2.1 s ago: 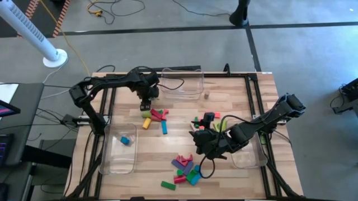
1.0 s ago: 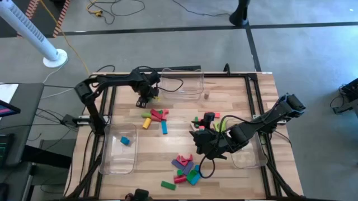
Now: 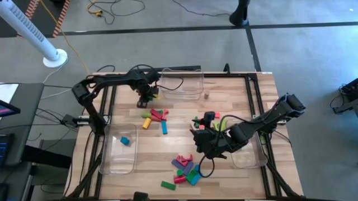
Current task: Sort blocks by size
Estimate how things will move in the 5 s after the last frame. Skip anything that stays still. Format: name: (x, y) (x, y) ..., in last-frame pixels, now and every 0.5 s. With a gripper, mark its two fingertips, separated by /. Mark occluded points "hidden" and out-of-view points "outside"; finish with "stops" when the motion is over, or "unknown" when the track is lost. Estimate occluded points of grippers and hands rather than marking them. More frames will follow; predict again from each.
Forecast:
green cylinder block: (150, 100) (154, 108) (158, 117) (163, 125) (163, 130) (164, 135) (164, 137) (164, 138) (164, 139) stops
robot's left gripper: (148, 97)/(147, 101) (155, 96)/(154, 100) (163, 115)/(160, 120) (165, 125)/(162, 129) (167, 132)/(164, 136) (166, 135)/(163, 138) (166, 138)/(162, 141) stops
robot's right gripper: (191, 130)/(193, 120) (193, 138)/(194, 127) (182, 145)/(181, 134) (175, 143)/(173, 132) (171, 144)/(169, 133) (167, 143)/(165, 133) (166, 142)/(164, 132) (166, 143)/(163, 133) (165, 143)/(163, 136) stops

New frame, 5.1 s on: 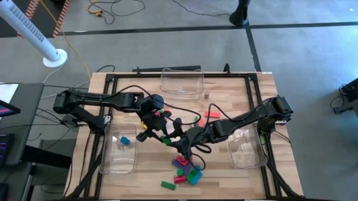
green cylinder block: (167, 141) (179, 142) hidden hidden hidden hidden hidden hidden hidden hidden hidden
robot's left gripper: (167, 137)/(163, 142) (164, 132)/(158, 138) (156, 131)/(151, 137) (154, 138)/(150, 145) (155, 146)/(150, 152) (156, 145)/(151, 152) (154, 144)/(149, 151) (160, 128)/(157, 135) (163, 123)/(158, 129) (167, 124)/(163, 129) (165, 127)/(163, 129)
robot's right gripper: (167, 145)/(165, 139) (175, 147)/(173, 140) (196, 145)/(194, 139) (222, 139)/(222, 132) (238, 139)/(240, 133) (240, 143)/(243, 137) (239, 146)/(242, 138) (236, 145)/(239, 136) (229, 145)/(232, 136) (228, 146)/(231, 136) (226, 146)/(228, 137)

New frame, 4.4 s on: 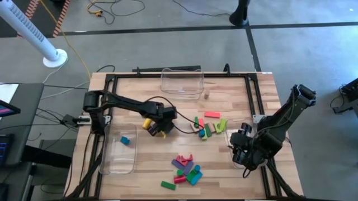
blue rectangular block: hidden hidden hidden (166, 133) (166, 133) (166, 133) (166, 133) (166, 134) (166, 134) (170, 134) (175, 120)
robot's left gripper: (168, 124)/(163, 129) (165, 127)/(162, 129) (169, 128)/(167, 130) (168, 133)/(165, 135) (167, 133)/(164, 136) (166, 134)/(163, 136) (167, 134)/(164, 137) (167, 134)/(164, 137) (167, 134)/(163, 137) (169, 129)/(164, 134) (156, 108)/(153, 115)
robot's right gripper: (228, 146)/(231, 136) (227, 147)/(229, 137) (219, 147)/(220, 137) (195, 147)/(195, 136) (177, 143)/(176, 133) (168, 141)/(167, 132) (167, 139)/(166, 130) (165, 138)/(164, 132) (166, 138)/(165, 134) (170, 139)/(169, 136) (174, 121)/(174, 118)

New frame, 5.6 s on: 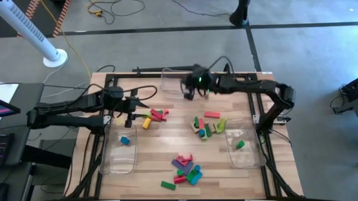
blue rectangular block: hidden (185, 78) (185, 83) (185, 89) stops
robot's left gripper: (149, 108)/(148, 115) (155, 108)/(154, 115) (159, 116)/(158, 123) (160, 118)/(159, 125) (160, 119)/(159, 125) (160, 125)/(158, 131) (159, 130)/(156, 137) (160, 138)/(157, 145) (165, 143)/(162, 149) stops
robot's right gripper: (181, 83)/(182, 79) (182, 81)/(183, 78) (182, 84)/(184, 82) (183, 85)/(186, 79) (183, 87)/(186, 80) (188, 115)/(189, 106) (196, 143)/(195, 133) (199, 158)/(197, 147) (195, 156)/(194, 146) (188, 159)/(187, 150) (191, 160)/(189, 152)

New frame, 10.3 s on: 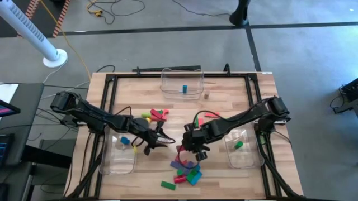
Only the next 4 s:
red arch block: (182, 148) (178, 143) (176, 138) (176, 137) (177, 137) (177, 138) (177, 138) (172, 137) (162, 133)
robot's left gripper: (171, 140)/(168, 147) (172, 138)/(170, 143) (172, 137)/(170, 143) (175, 139)/(172, 143) (178, 138)/(176, 140) (177, 137)/(175, 140) (176, 137)/(175, 139) (174, 136)/(173, 138) (156, 129)/(155, 132)
robot's right gripper: (189, 149)/(186, 143) (184, 147)/(183, 140) (182, 142)/(181, 136) (180, 141)/(178, 134) (180, 141)/(179, 135) (181, 141)/(180, 135) (182, 142)/(181, 135) (183, 143)/(182, 134) (189, 143)/(188, 134)

